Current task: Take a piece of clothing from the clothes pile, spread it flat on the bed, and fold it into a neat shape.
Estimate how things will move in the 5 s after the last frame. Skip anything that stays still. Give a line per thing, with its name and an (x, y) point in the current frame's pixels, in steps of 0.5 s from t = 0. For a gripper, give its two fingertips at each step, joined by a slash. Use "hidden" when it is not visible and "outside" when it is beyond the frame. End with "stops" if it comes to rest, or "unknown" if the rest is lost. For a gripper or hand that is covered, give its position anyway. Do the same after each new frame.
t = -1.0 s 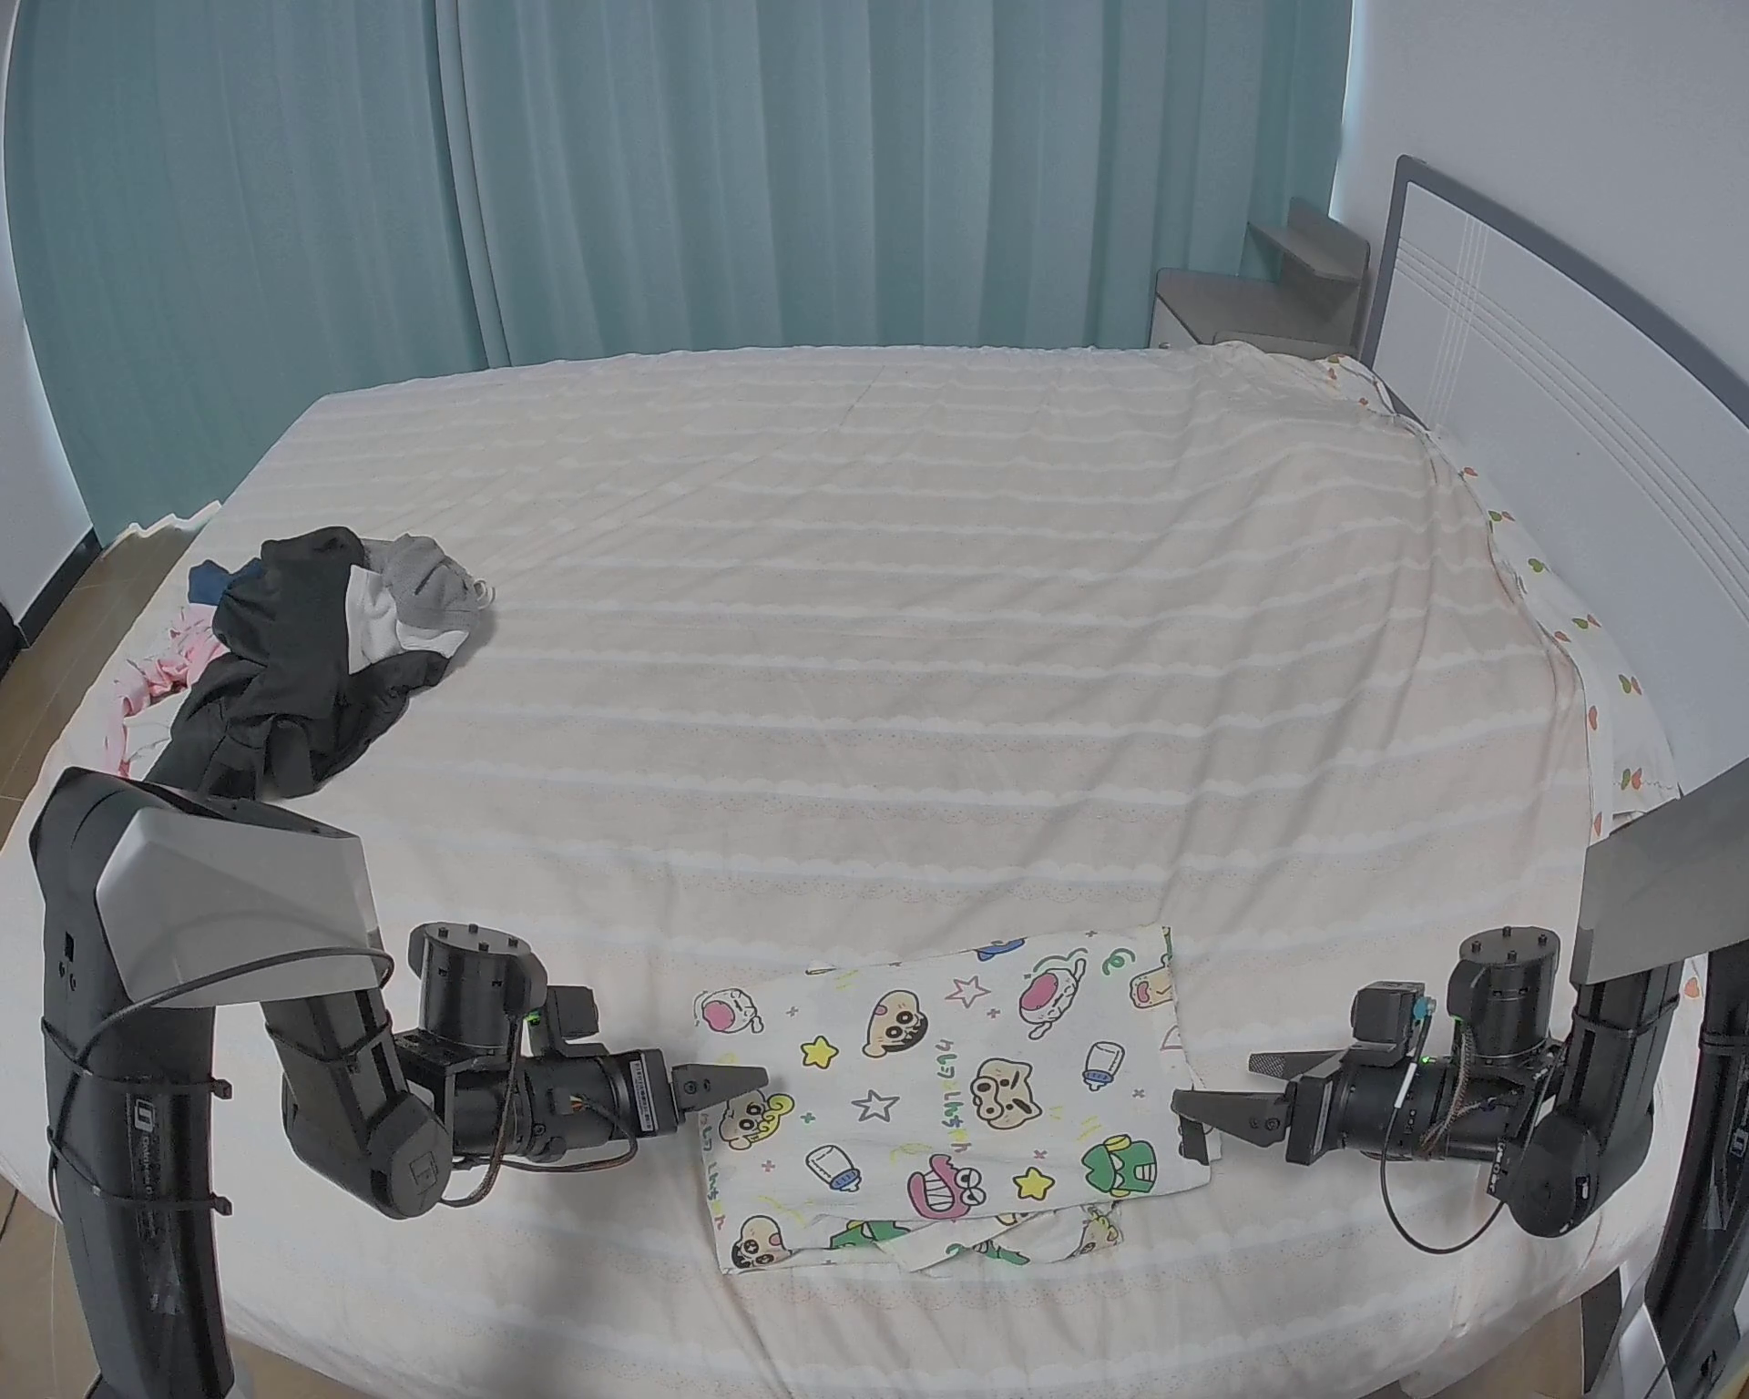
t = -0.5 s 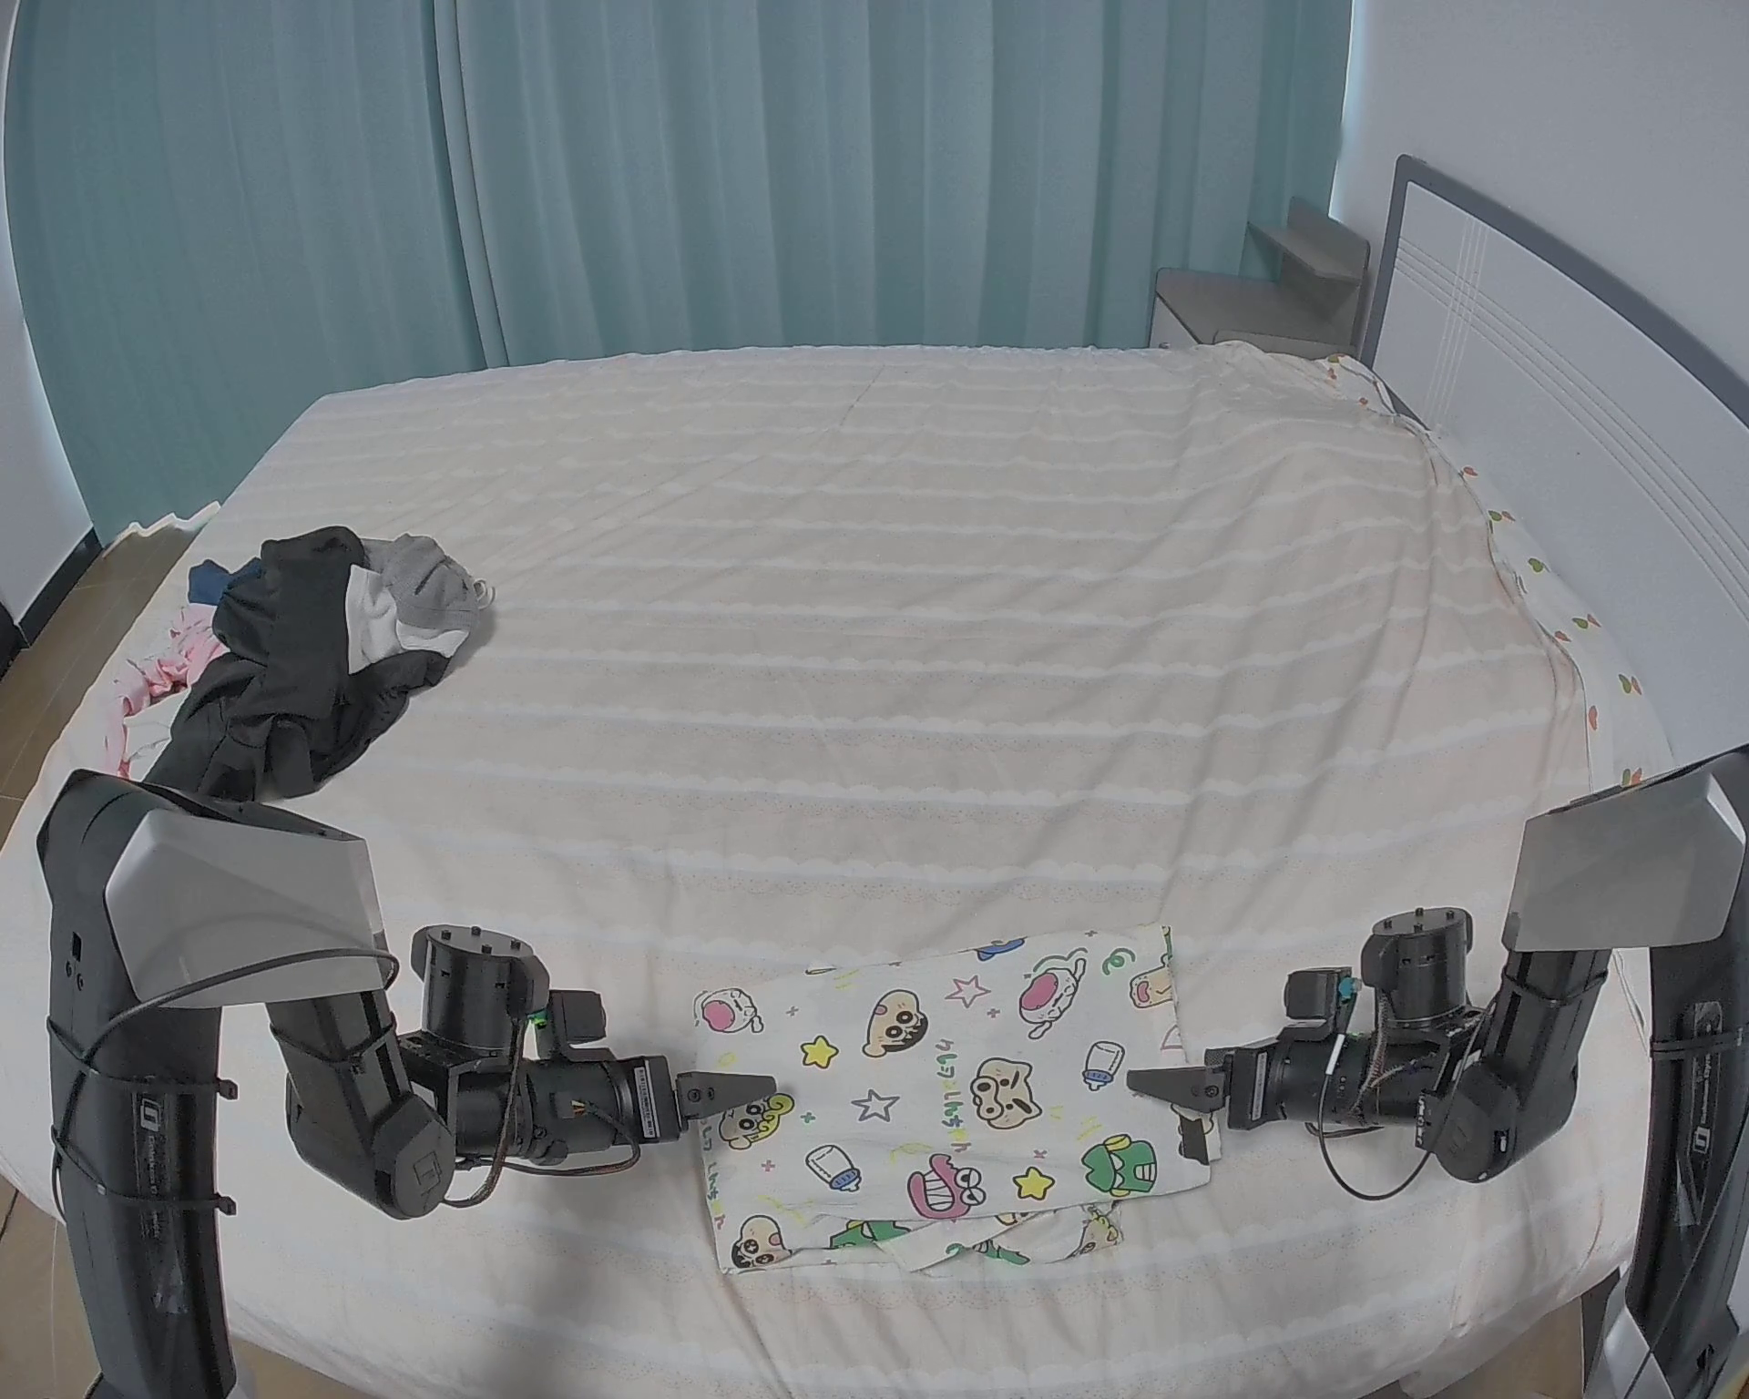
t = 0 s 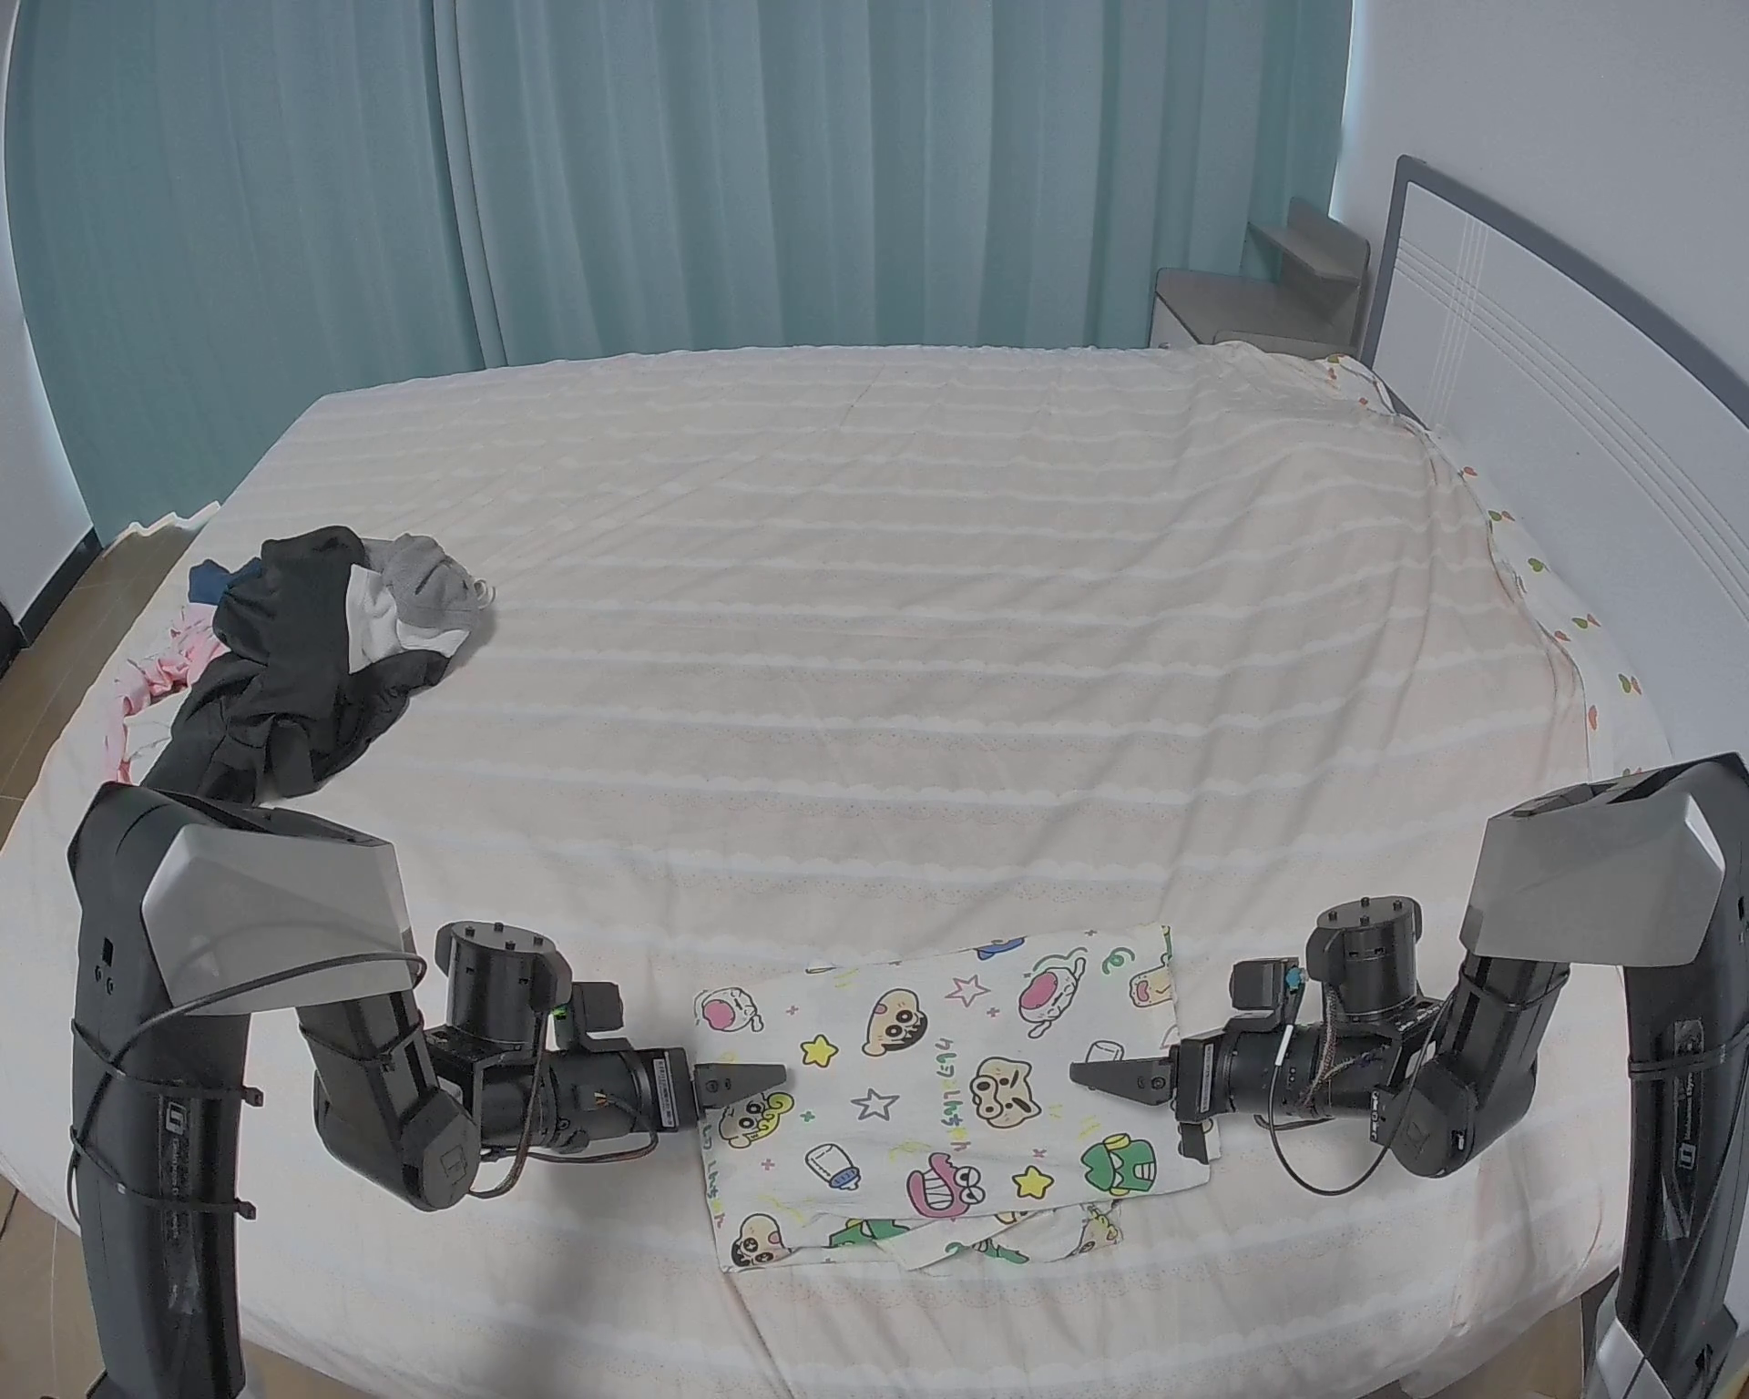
cartoon print garment: (946, 1101) (944, 1099) (940, 1101) (926, 1103) (918, 1104) (914, 1104) (904, 1110) (882, 1116) (873, 1122) stops
robot's left gripper: (684, 1072)/(774, 1066) (723, 1061)/(773, 1053) (743, 1062)/(748, 1061) (723, 1061)/(727, 1060) (696, 1067)/(701, 1066) (692, 1065)/(697, 1064) (683, 1071)/(688, 1070) (657, 1060)/(662, 1059) (654, 1063)/(658, 1062) (646, 1066)/(651, 1065) (607, 1073)/(688, 1061)
robot's right gripper: (1074, 1056)/(1151, 1036) (1070, 1058)/(1147, 1039) (1110, 1058)/(1114, 1057) (1092, 1060)/(1095, 1059) (1083, 1056)/(1087, 1056) (1080, 1059)/(1084, 1058) (1073, 1064)/(1077, 1063) (1047, 1074)/(1051, 1073) (1029, 1084)/(1033, 1082) (1024, 1088)/(1028, 1087) (993, 1106)/(1063, 1084)

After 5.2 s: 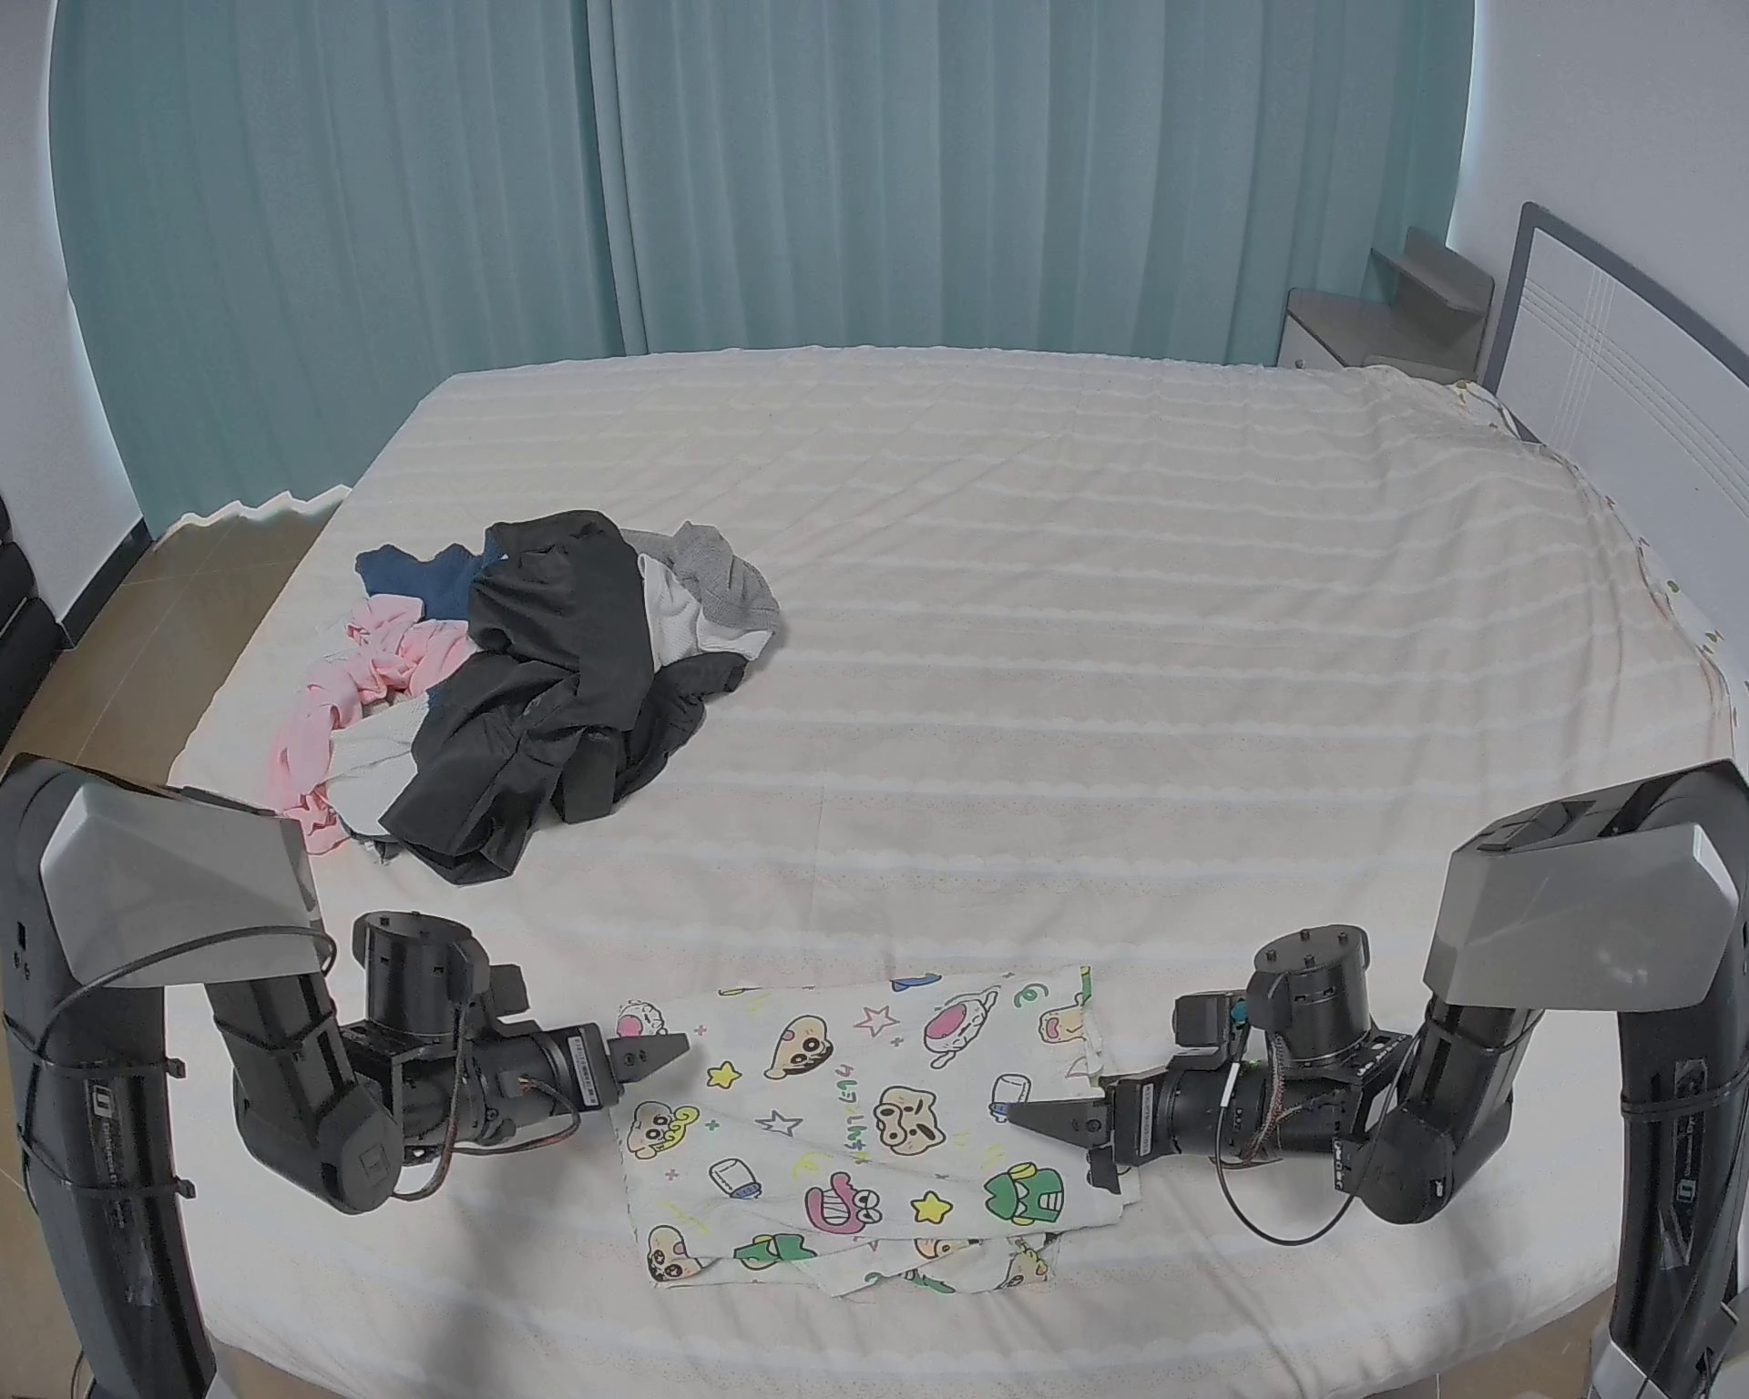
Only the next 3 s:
robot's left gripper: (578, 1053)/(676, 1036) (456, 978)/(545, 937) (294, 939)/(371, 889) (158, 1082)/(214, 1054) (73, 1156)/(158, 1187) (60, 1162)/(166, 1211) (76, 1170)/(194, 1235)
robot's right gripper: (1009, 1095)/(1099, 1072) (1111, 1051)/(1202, 1034) (1278, 971)/(1366, 962) (1468, 1054)/(1541, 1027) (1612, 1158)/(1693, 1106) (1689, 1122)/outside (1679, 1138)/outside

